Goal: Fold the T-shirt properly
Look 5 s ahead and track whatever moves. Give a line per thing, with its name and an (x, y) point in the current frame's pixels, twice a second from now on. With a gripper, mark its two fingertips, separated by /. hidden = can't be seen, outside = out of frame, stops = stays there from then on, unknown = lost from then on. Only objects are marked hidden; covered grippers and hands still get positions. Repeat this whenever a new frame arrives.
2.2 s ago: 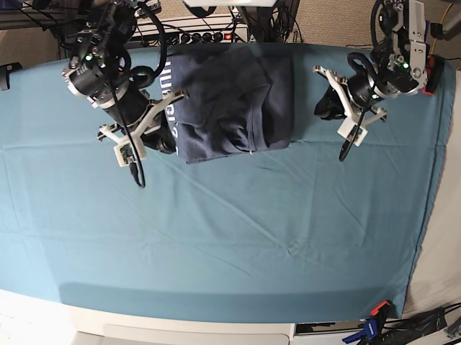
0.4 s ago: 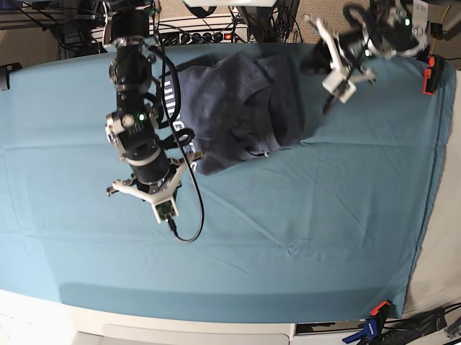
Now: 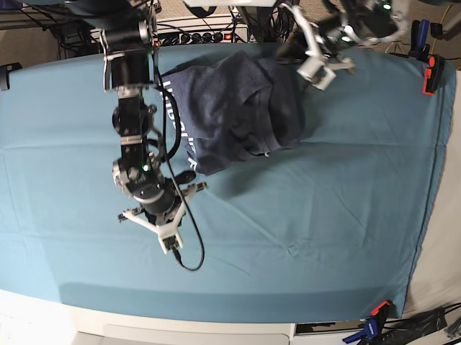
dark blue T-shirt: (234, 111) (234, 111) (234, 111) (239, 112) (245, 111) (247, 108) (247, 108) (246, 108) (245, 107) (245, 113) (249, 113)
robot's left gripper: (281, 61)/(280, 61) (232, 54)/(231, 53) (246, 64)/(246, 63) (272, 69)/(271, 68) (316, 99)/(316, 98) (321, 104)/(321, 103) (324, 74)/(323, 73) (307, 86)/(306, 86) (298, 91)/(297, 91) (277, 120)/(276, 120) (287, 149)/(287, 149)
robot's right gripper: (175, 215)/(174, 215) (182, 209)/(181, 209) (185, 204)/(184, 205) (190, 185)/(189, 185) (207, 169)/(207, 169) (223, 146)/(223, 147) (210, 145)/(209, 146) (209, 145)/(209, 146) (196, 147)/(196, 147) (200, 137)/(199, 138) (216, 104)/(215, 104)

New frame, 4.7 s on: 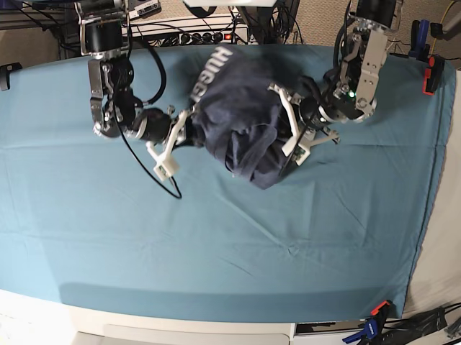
dark blue T-shirt: (246, 115) (251, 112) (256, 109) (256, 110) (256, 111) (252, 113) stops
robot's left gripper: (281, 132)/(280, 131) (288, 165)/(287, 164) (298, 168)/(297, 167) (331, 156)/(331, 155) (314, 129)/(314, 129) (278, 133)/(278, 133) (278, 152)/(277, 152) (308, 174)/(308, 173) (372, 178)/(372, 178) (355, 122)/(354, 121) (318, 112)/(317, 111)
robot's right gripper: (208, 123)/(208, 123) (216, 90)/(216, 91) (215, 89)/(215, 89) (200, 120)/(200, 120) (199, 120)/(199, 120) (203, 113)/(202, 113) (210, 98)/(210, 98) (202, 115)/(201, 115) (138, 160)/(138, 160) (186, 129)/(186, 129) (232, 99)/(232, 99)

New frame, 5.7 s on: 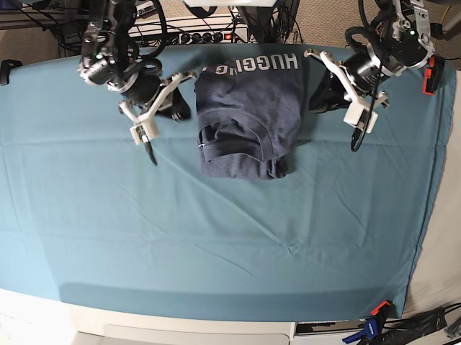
robot's left gripper: (316, 111)/(315, 110) (264, 69)/(264, 68) (230, 71)/(230, 70) (257, 83)/(257, 83) (281, 78)/(280, 78) (287, 72)/(287, 72) (317, 76)/(317, 76) (361, 70)/(360, 69) (404, 56)/(403, 56) (378, 7)/(377, 7) outside
robot's right gripper: (189, 108)/(189, 109) (232, 99)/(232, 99) (237, 91)/(236, 91) (236, 94)/(235, 95) (224, 91)/(223, 92) (208, 92)/(207, 92) (195, 117)/(195, 117) (128, 130)/(128, 131) (65, 91)/(65, 91) (69, 46)/(69, 46) (88, 12)/(88, 12)

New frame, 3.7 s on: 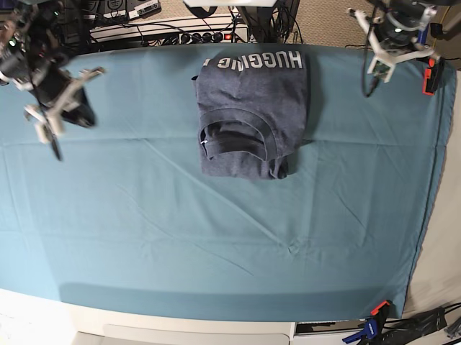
robot's left gripper: (386, 62)/(385, 61) (399, 30)/(398, 30) outside outside outside outside (325, 3)/(325, 3) (317, 2)/(316, 2) outside (296, 11)/(295, 11) (311, 7)/(311, 7)
robot's right gripper: (92, 115)/(91, 115) (66, 77)/(65, 77) (80, 27)/(80, 27) outside outside (123, 22)/(123, 22) (130, 15)/(130, 15) (140, 19)/(139, 19) (153, 12)/(153, 12) (165, 11)/(165, 11) (166, 11)/(165, 11)

